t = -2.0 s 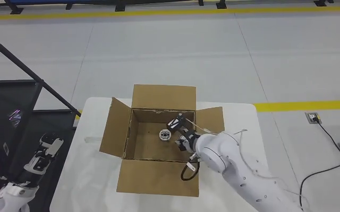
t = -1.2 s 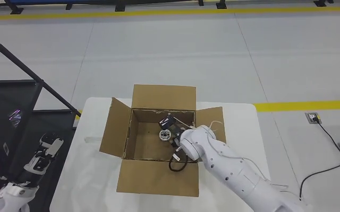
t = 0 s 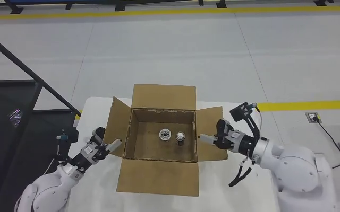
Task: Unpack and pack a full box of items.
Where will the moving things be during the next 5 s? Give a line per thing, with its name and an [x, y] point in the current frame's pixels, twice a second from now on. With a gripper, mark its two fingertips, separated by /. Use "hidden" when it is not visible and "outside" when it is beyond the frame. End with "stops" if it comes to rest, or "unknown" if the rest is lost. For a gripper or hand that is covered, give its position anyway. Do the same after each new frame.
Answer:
robot's left gripper: [103, 129]/[121, 142] [123, 134]/[142, 150] [132, 135]/[151, 151] [133, 135]/[152, 149] [131, 134]/[150, 147] [96, 130]/[107, 143] [95, 162]/[101, 170] [121, 175]/[126, 186] [124, 174]/[127, 189] [118, 160]/[113, 174] [122, 147]/[127, 160]
robot's right gripper: [198, 138]/[219, 125] [227, 122]/[234, 127] [216, 134]/[213, 135] [186, 139]/[190, 137] [171, 144]/[184, 139] [177, 135]/[187, 128] [186, 116]/[193, 116] [195, 87]/[204, 95] [185, 94]/[193, 103] [195, 89]/[193, 99] [198, 89]/[191, 96]

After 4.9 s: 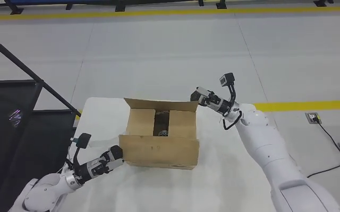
clear tape strip: [108, 141] [108, 141] [108, 141] [108, 141] [108, 141] [108, 141] [108, 141] [105, 140] [94, 135] [86, 129] [93, 124]
robot's left gripper: [120, 149]/[122, 162] [126, 142]/[135, 154] [128, 141]/[139, 153] [125, 137]/[135, 148] [84, 135]/[94, 135] [87, 142]/[92, 137] [109, 155]/[104, 140] [114, 140]/[105, 124] [101, 131]/[90, 120] [97, 127]/[88, 119] [102, 124]/[96, 118]
robot's right gripper: [198, 88]/[192, 96] [194, 106]/[192, 111] [186, 115]/[186, 126] [183, 122]/[186, 133] [183, 124]/[186, 135] stops

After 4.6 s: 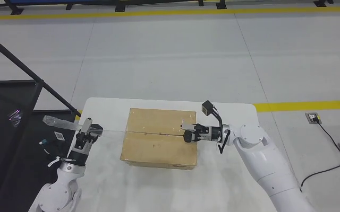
clear tape strip: [84, 128] [95, 124] [106, 119] [120, 113] [138, 122] [149, 130] [156, 131] stops
robot's left gripper: [97, 126]/[89, 119] [104, 123]/[99, 118] [115, 121]/[114, 116] [122, 118]/[124, 109] [134, 117]/[139, 108] [140, 118]/[146, 111] [91, 122]/[80, 119] [89, 143]/[83, 140] [101, 135]/[94, 135] [102, 134]/[93, 134] [116, 132]/[106, 129]
robot's right gripper: [182, 125]/[185, 136] [183, 126]/[185, 135] [200, 133]/[194, 135] [213, 140]/[204, 140] [218, 139]/[207, 140] [218, 138]/[208, 140] [203, 123]/[199, 127] [196, 114]/[197, 123] [181, 112]/[190, 127] [177, 117]/[183, 123] [179, 122]/[180, 122]

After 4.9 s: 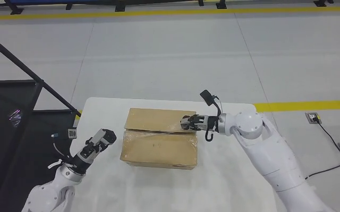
robot's left gripper: [112, 132]/[102, 131] [128, 132]/[122, 126] [136, 130]/[133, 122] [137, 129]/[134, 122] [137, 129]/[134, 121] [137, 128]/[134, 121] [137, 128]/[134, 121] [138, 128]/[135, 121] [134, 128]/[130, 120] [115, 130]/[106, 123] [107, 135]/[95, 127]
robot's right gripper: [179, 121]/[180, 122] [180, 122]/[180, 122] [180, 124]/[180, 124] [179, 122]/[184, 126] [187, 107]/[196, 119] [159, 106]/[172, 116] [151, 113]/[168, 123] [160, 119]/[175, 128] [170, 121]/[183, 130] [166, 120]/[177, 130] [149, 123]/[162, 132]

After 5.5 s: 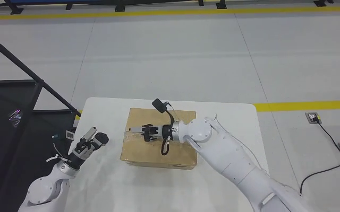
robot's left gripper: [106, 136]/[93, 128] [105, 136]/[91, 129] [108, 136]/[96, 128] [112, 136]/[101, 128] [111, 135]/[100, 128] [109, 137]/[98, 130] [108, 138]/[96, 131] [111, 136]/[99, 129] [111, 136]/[101, 128] [104, 139]/[92, 131] [100, 141]/[86, 133]
robot's right gripper: [130, 129]/[146, 135] [121, 129]/[138, 135] [138, 125]/[151, 132] [156, 124]/[167, 132] [175, 121]/[185, 132] [158, 115]/[168, 126] [145, 118]/[158, 129] [166, 114]/[175, 127] [184, 114]/[188, 127] [144, 122]/[157, 133] [125, 122]/[141, 133]

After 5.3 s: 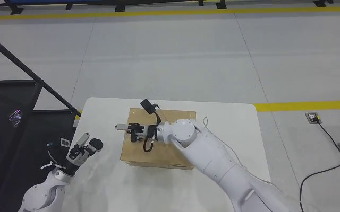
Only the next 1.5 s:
robot's left gripper: [100, 141]/[86, 134] [102, 140]/[88, 132] [106, 138]/[93, 130] [106, 138]/[93, 130]
robot's right gripper: [116, 126]/[133, 135] [128, 126]/[143, 135] [145, 126]/[160, 134] [169, 120]/[183, 133]

